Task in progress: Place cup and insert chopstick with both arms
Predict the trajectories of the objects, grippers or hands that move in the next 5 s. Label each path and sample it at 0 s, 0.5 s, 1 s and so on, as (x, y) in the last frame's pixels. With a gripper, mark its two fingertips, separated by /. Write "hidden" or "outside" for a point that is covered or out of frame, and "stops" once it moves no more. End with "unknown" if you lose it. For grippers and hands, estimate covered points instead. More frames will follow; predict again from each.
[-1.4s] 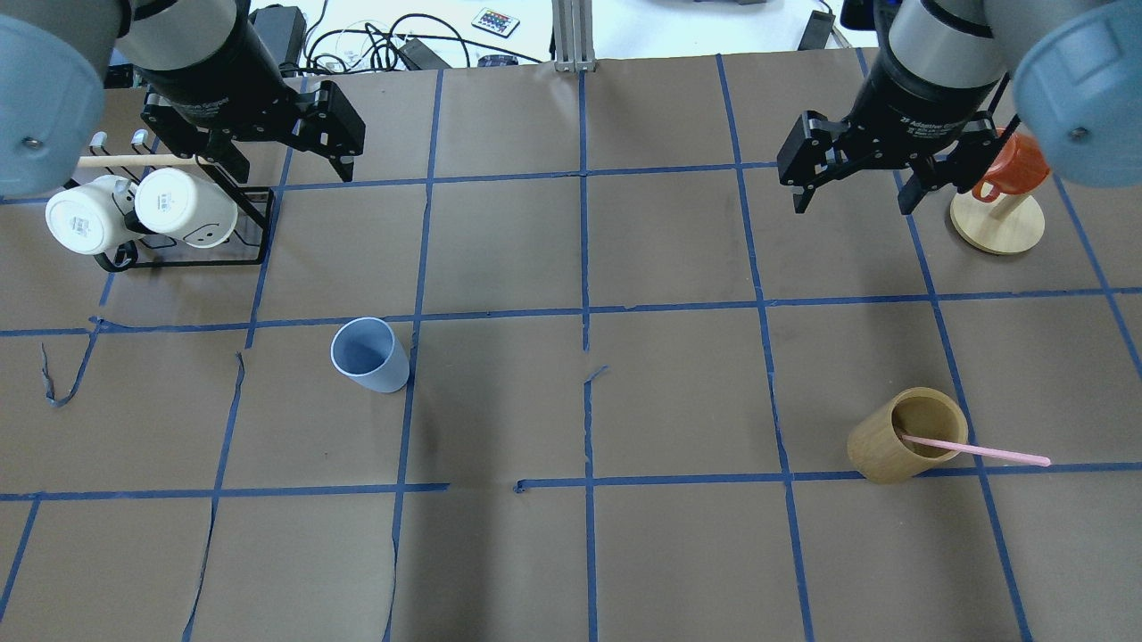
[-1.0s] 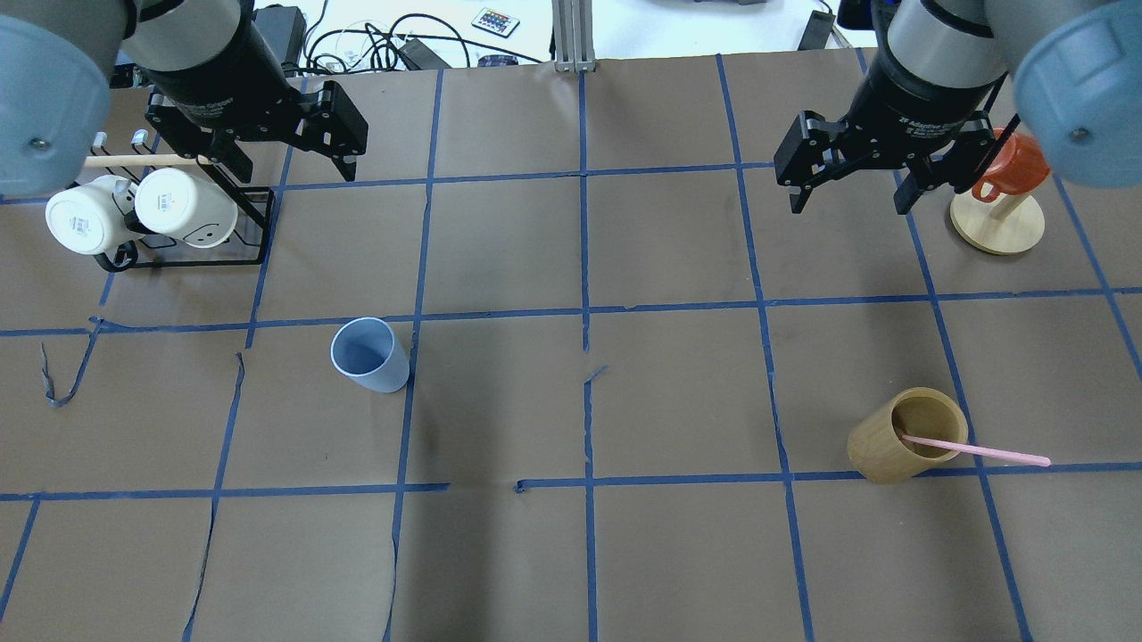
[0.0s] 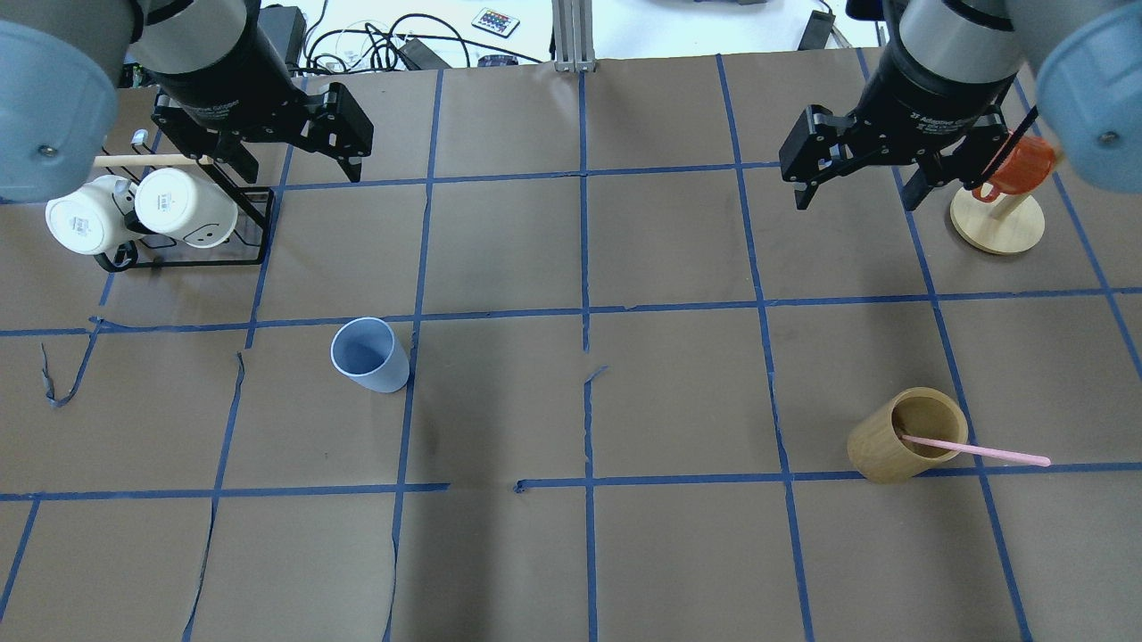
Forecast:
light blue cup: (369, 355) (369, 355) (369, 355) (369, 355) (369, 355) (369, 355) (369, 355) (372, 355) (410, 331) (521, 322) (572, 306)
robot's left gripper: (258, 175)/(351, 172) (260, 176)/(352, 173) (259, 177)/(352, 174) (181, 203)/(270, 201) (184, 289)/(257, 278) (263, 325)/(330, 313) (293, 347)/(351, 338) (328, 361)/(350, 358) (370, 329)/(373, 328) (490, 325)/(493, 324) (541, 312)/(544, 311)
robot's right gripper: (795, 195)/(891, 195) (795, 199)/(890, 200) (793, 202)/(887, 202) (796, 205)/(889, 206) (801, 232)/(894, 232) (891, 285)/(986, 276) (935, 354)/(1018, 333) (959, 409)/(1033, 380) (958, 441)/(1030, 411) (965, 467)/(1018, 445) (978, 466)/(1006, 455)

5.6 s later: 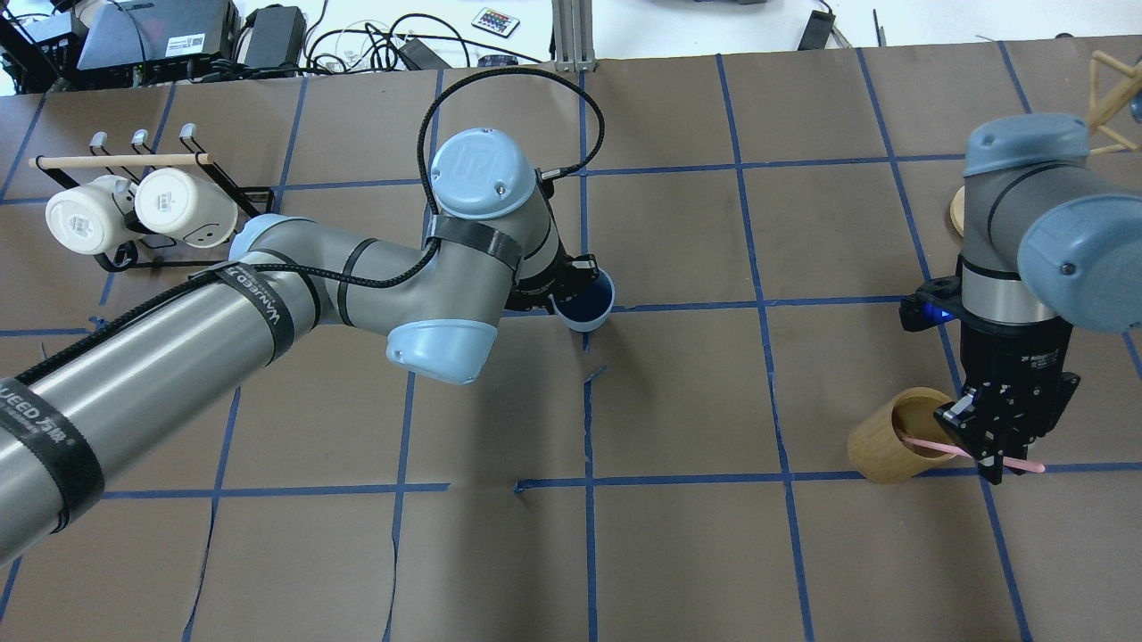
pink chopstick: (958, 451) (957, 450) (964, 437) (984, 407) (1002, 369) (912, 323) (816, 284) (722, 271) (662, 276) (626, 281) (616, 278)
robot's left gripper: (543, 300)/(552, 297) (522, 289)/(567, 274) (436, 220)/(514, 209) (298, 194)/(383, 197) (266, 183)/(352, 185) stops
robot's right gripper: (982, 465)/(1002, 457) (988, 459)/(999, 455) (1006, 444)/(1014, 441) (1034, 410)/(1042, 407) (1050, 371)/(1059, 369) (972, 324)/(981, 322) (842, 277)/(851, 274) (745, 268)/(753, 264) (686, 272)/(693, 268) (646, 276)/(653, 273) (639, 273)/(646, 270)

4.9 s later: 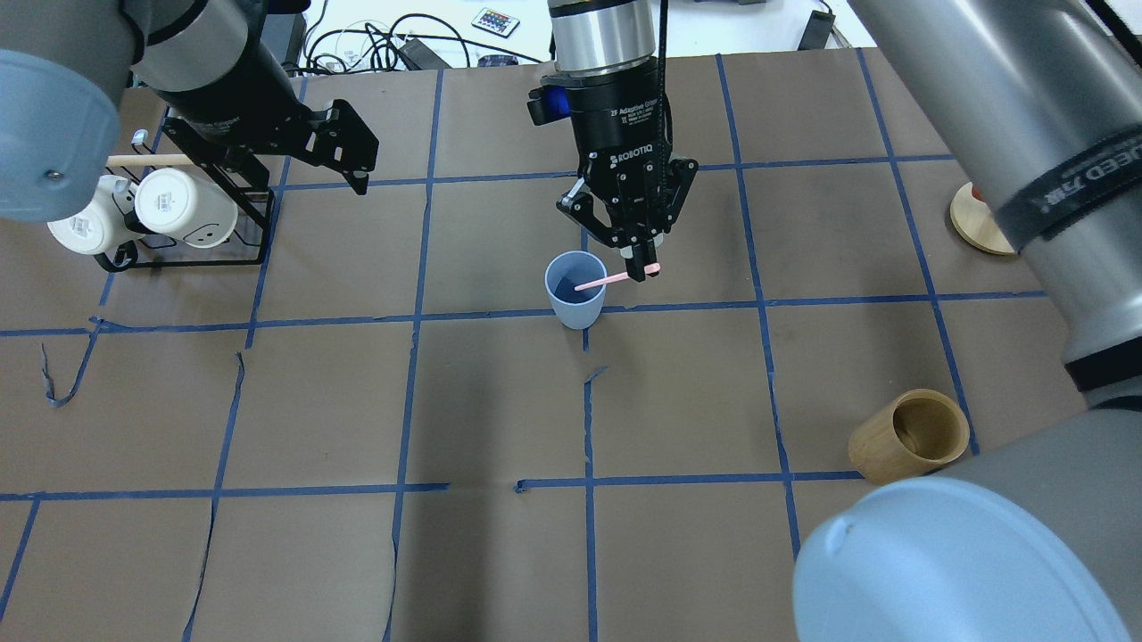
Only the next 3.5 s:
pink chopstick: (616, 278) (616, 275) (603, 292) stops
robot's right gripper: (639, 273)/(646, 270) (640, 271)/(647, 267) (631, 267)/(639, 264) (617, 269)/(633, 263) (603, 245)/(668, 223) (684, 151)/(768, 124) (770, 118)/(854, 104) (774, 162)/(857, 155)

